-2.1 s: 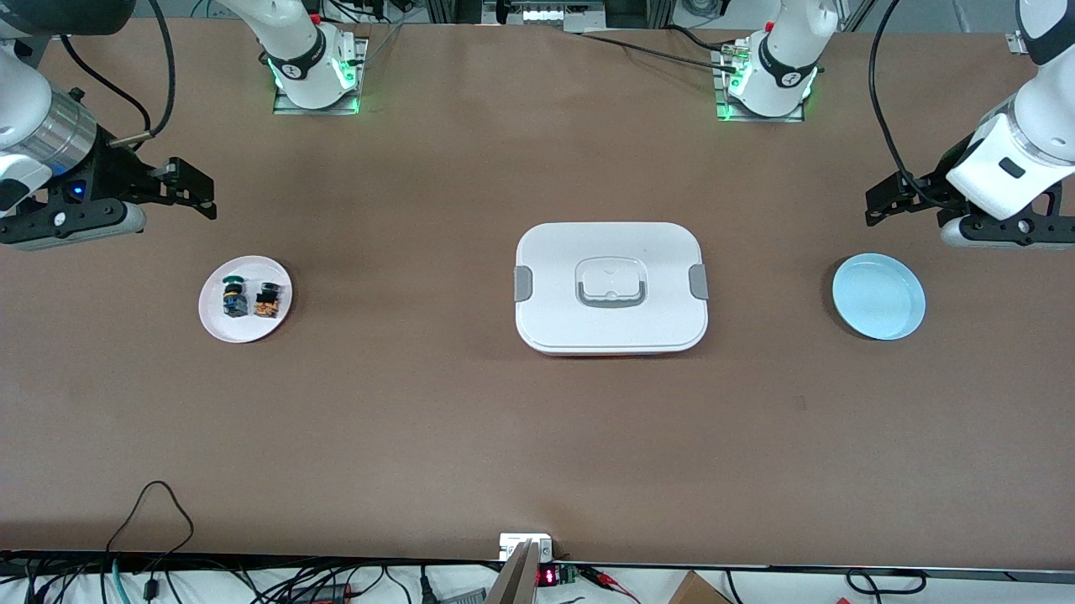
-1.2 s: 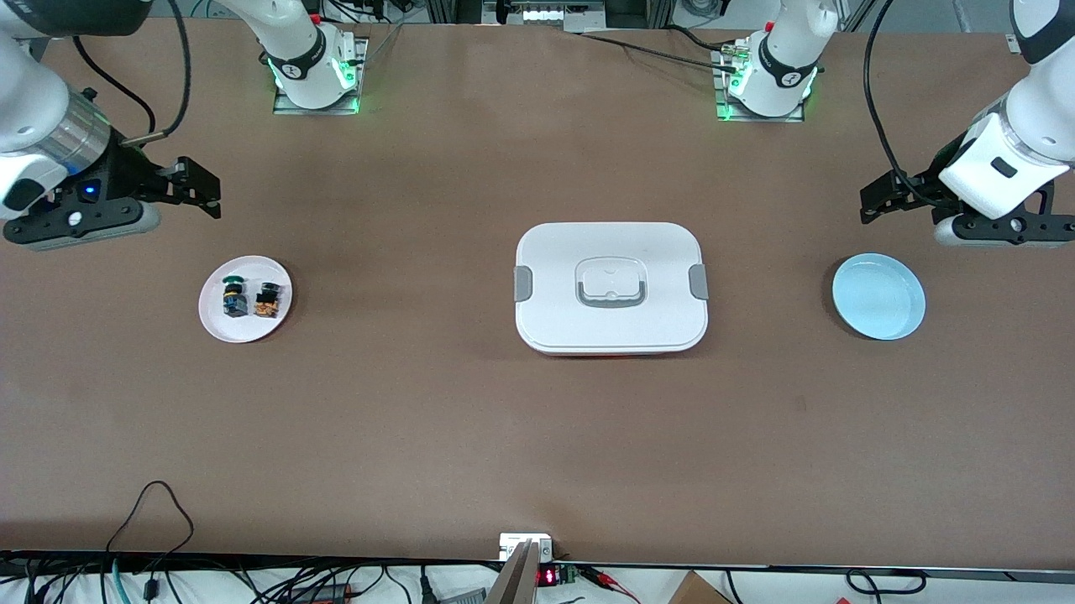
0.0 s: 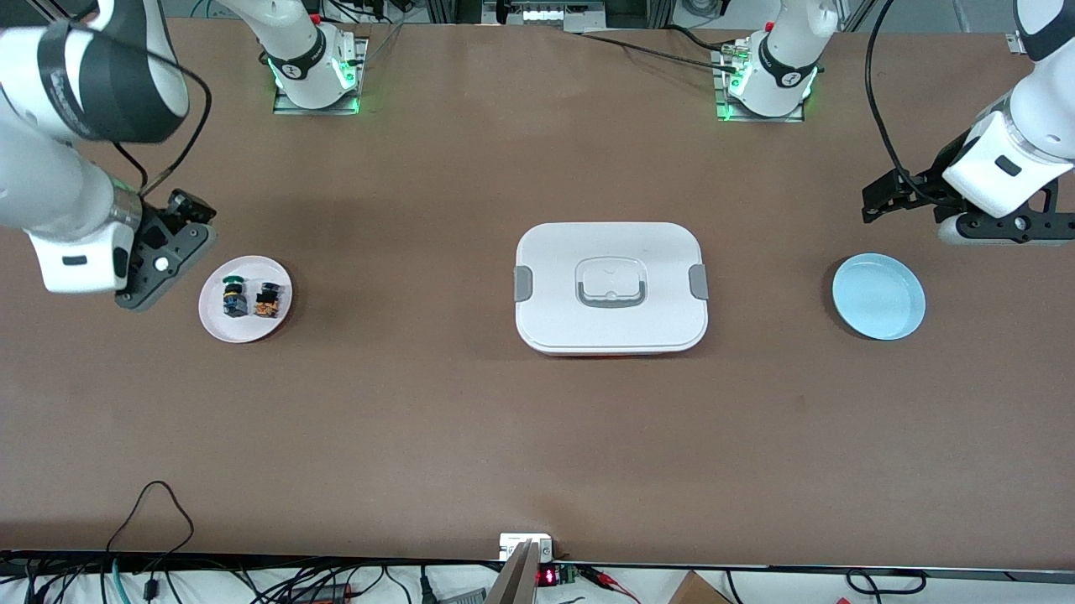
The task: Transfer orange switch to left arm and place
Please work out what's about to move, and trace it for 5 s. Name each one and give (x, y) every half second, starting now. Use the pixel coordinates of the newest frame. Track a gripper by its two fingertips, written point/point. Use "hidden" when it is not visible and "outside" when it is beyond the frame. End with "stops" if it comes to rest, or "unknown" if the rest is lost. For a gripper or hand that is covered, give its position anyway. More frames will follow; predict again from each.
orange and black switch: (267, 300) (267, 300) (267, 300) (267, 300) hidden hidden hidden hidden (349, 307) (424, 297) (514, 285)
robot's left gripper: (866, 217)/(932, 217) (866, 217)/(932, 217) (861, 216)/(927, 217) (861, 216)/(927, 217) (860, 215)/(926, 216) (861, 214)/(928, 216) (860, 215)/(927, 217) (860, 216)/(926, 218) (860, 216)/(927, 218) (813, 196)/(868, 202) (739, 170)/(775, 181)
robot's right gripper: (162, 282)/(208, 237) (191, 323)/(214, 273) (226, 333)/(246, 289) (254, 326)/(273, 286) (259, 323)/(275, 282) (259, 322)/(274, 282) (260, 321)/(274, 286) (268, 321)/(280, 291) (333, 326)/(343, 292) (421, 317)/(432, 279) (522, 306)/(531, 263)

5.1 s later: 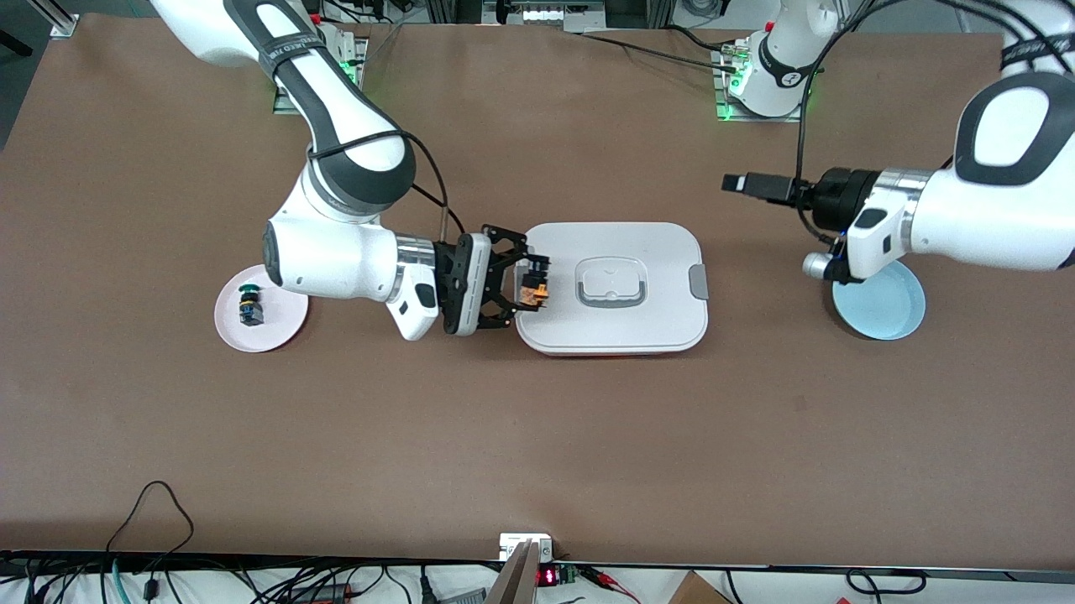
orange and black switch: (534, 282) (596, 280) (617, 279) (623, 280) (623, 281) (623, 282) (621, 280) (627, 268) (658, 263) (715, 272) (782, 282)
robot's left gripper: (724, 182)/(756, 191) (687, 236)/(694, 242) (660, 254)/(643, 250) (644, 275)/(619, 263) (628, 279)/(601, 267) (623, 281)/(609, 275) (620, 279)/(606, 274) (607, 259)/(599, 256) (639, 252)/(641, 256) (709, 261)/(719, 270) (774, 265)/(787, 278)
robot's right gripper: (536, 306)/(546, 262) (598, 303)/(609, 258) (617, 301)/(631, 256) (622, 301)/(637, 256) (625, 301)/(640, 256) (623, 303)/(639, 258) (621, 307)/(639, 254) (588, 335)/(610, 275) (483, 349)/(495, 286) (370, 333)/(386, 270) (263, 288)/(301, 237)

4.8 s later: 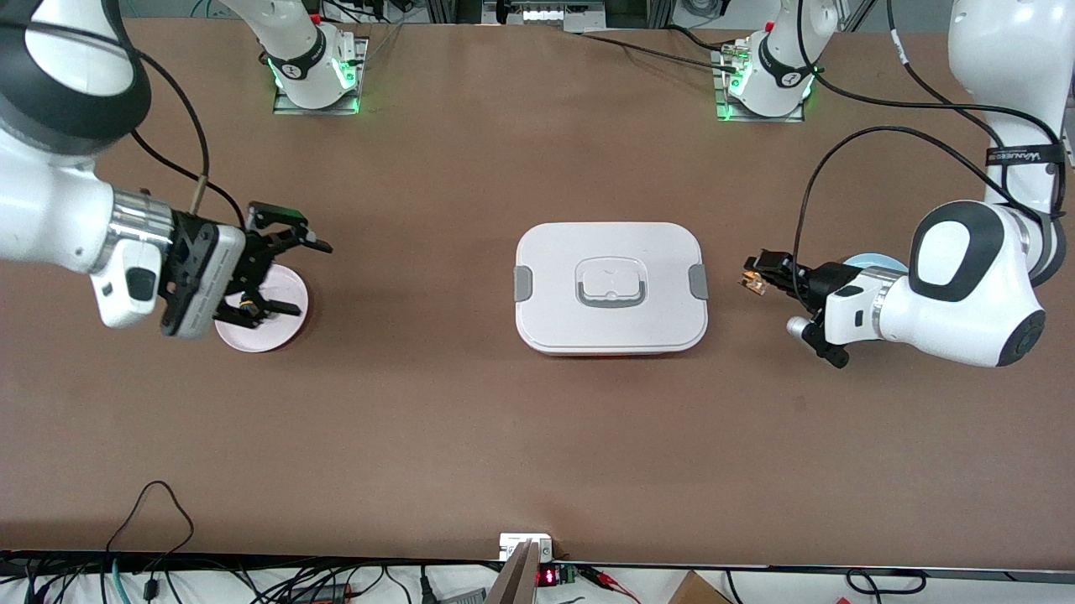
orange and black switch: (756, 275) (819, 293) (866, 305) (884, 306) stops
robot's left gripper: (748, 262)/(760, 274) (814, 276)/(827, 292) (867, 298)/(877, 316) (888, 296)/(895, 314) (887, 288)/(892, 306) (887, 298)/(891, 318) (893, 287)/(899, 330) (921, 260)/(936, 305) (926, 234)/(964, 272) (911, 214)/(973, 238) (902, 226)/(971, 229)
robot's right gripper: (297, 307)/(326, 251) (219, 262)/(269, 224) (170, 234)/(233, 213) (146, 238)/(211, 220) (135, 243)/(201, 226) (135, 245)/(201, 229) (136, 247)/(202, 231) (118, 248)/(185, 233) (115, 248)/(181, 235) (125, 247)/(191, 236) (141, 245)/(207, 236)

